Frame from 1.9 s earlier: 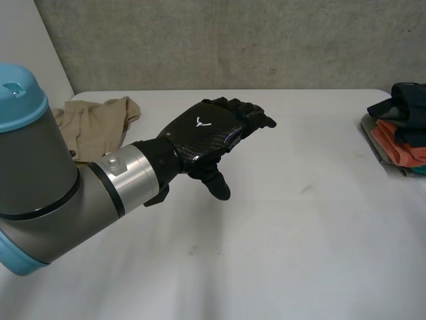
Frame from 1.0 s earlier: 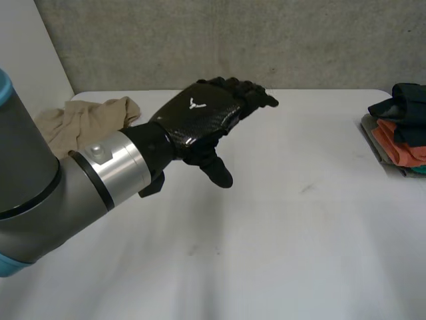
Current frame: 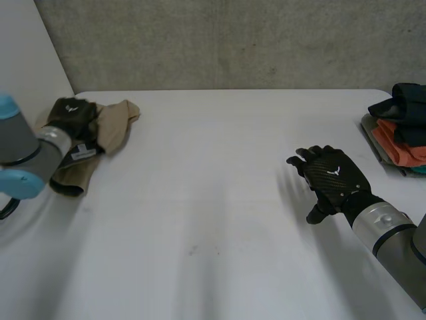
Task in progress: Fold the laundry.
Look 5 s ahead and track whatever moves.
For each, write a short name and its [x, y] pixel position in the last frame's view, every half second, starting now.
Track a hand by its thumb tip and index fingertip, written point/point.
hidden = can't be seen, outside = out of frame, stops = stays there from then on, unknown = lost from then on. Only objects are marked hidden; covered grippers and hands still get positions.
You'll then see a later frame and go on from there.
tan shorts: [85, 141] [209, 181] [228, 189] [228, 189] [229, 188] [232, 171] [233, 141] [227, 54] [223, 107] [221, 153] [220, 155]
left robot hand: [92, 137]/[97, 117] [229, 142]/[239, 82] [145, 141]/[162, 83] [153, 155]/[167, 123] [160, 149]/[172, 129] [157, 138]/[168, 121] [156, 109]/[164, 92] [135, 18]/[141, 9] [144, 132]/[155, 107] [153, 198]/[167, 163] [151, 185]/[163, 153]
right robot hand: [310, 221]/[288, 161] [339, 203]/[329, 143] [311, 214]/[298, 149] [224, 237]/[221, 178] [213, 228]/[213, 193] [259, 174]/[253, 148] [310, 100]/[297, 73] [306, 18]/[299, 9] [303, 138]/[291, 105] [297, 223]/[285, 172] [297, 207]/[287, 169]

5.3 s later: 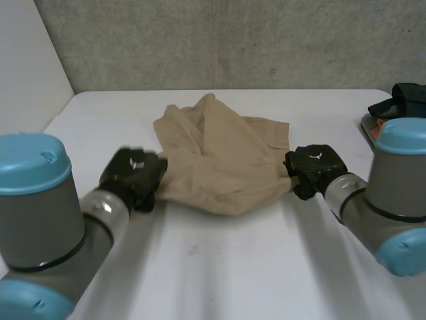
tan shorts: [218, 159] [221, 182] [223, 201] [225, 199] [225, 197] [225, 176] [225, 154] [227, 116] [231, 75] [231, 69] [224, 188]
left robot hand: [148, 207]/[162, 177] [142, 241]/[159, 199] [137, 264]/[156, 214] [138, 237]/[153, 202] [146, 223]/[159, 192] [150, 206]/[163, 174] [154, 189]/[167, 156] [147, 137]/[159, 107] [139, 76]/[147, 50] [134, 71]/[143, 48] [141, 253]/[164, 212]
right robot hand: [300, 195]/[290, 173] [311, 216]/[296, 191] [321, 237]/[301, 205] [331, 257]/[302, 203] [310, 237]/[294, 209] [309, 209]/[294, 181] [308, 180]/[294, 154] [313, 128]/[301, 104] [319, 70]/[311, 49] [323, 63]/[315, 42] [322, 232]/[302, 202]

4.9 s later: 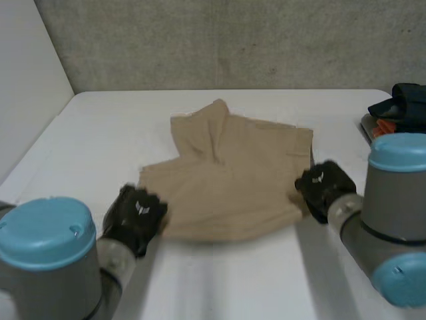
tan shorts: [225, 179] [220, 224] [218, 225] [218, 225] [217, 224] [214, 221] [218, 215] [229, 195] [241, 167] [238, 163] [242, 163]
left robot hand: [144, 251]/[163, 217] [131, 263]/[166, 193] [182, 155]/[212, 115] [175, 160]/[195, 133] [162, 170]/[175, 151] [144, 182]/[155, 154] [135, 233]/[154, 185] [146, 254]/[164, 207] [164, 130]/[172, 107] [180, 133]/[194, 82] [175, 168]/[187, 108]
right robot hand: [317, 219]/[300, 190] [341, 283]/[311, 250] [331, 273]/[304, 239] [330, 275]/[303, 241] [329, 278]/[303, 244] [329, 279]/[302, 244] [329, 266]/[304, 230] [329, 225]/[311, 190] [326, 168]/[315, 139] [314, 162]/[306, 116] [317, 205]/[308, 159]

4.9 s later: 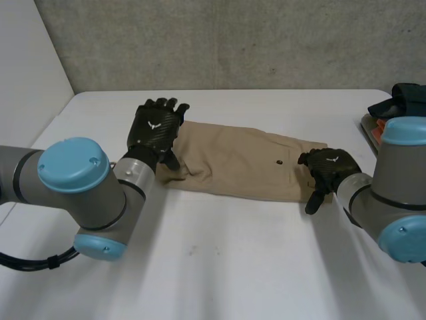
tan shorts: [238, 163] [257, 165] [241, 168] [238, 172] [238, 175] [236, 175] [234, 172] [233, 164] [250, 147] [330, 83] [390, 93]
left robot hand: [176, 167]/[187, 107] [174, 173]/[186, 112] [168, 153]/[178, 90] [207, 162]/[223, 107] [205, 176]/[224, 125] [226, 202]/[273, 133] [230, 210]/[285, 136] [229, 211]/[284, 137] [228, 209]/[282, 134] [225, 202]/[276, 124] [226, 203]/[278, 125]
right robot hand: [310, 211]/[300, 161] [347, 183]/[337, 155] [249, 187]/[218, 147] [259, 176]/[245, 126] [280, 178]/[267, 127] [268, 212]/[249, 158] [258, 202]/[243, 161] [257, 183]/[244, 151] [273, 159]/[261, 128] [336, 61]/[331, 32] outside

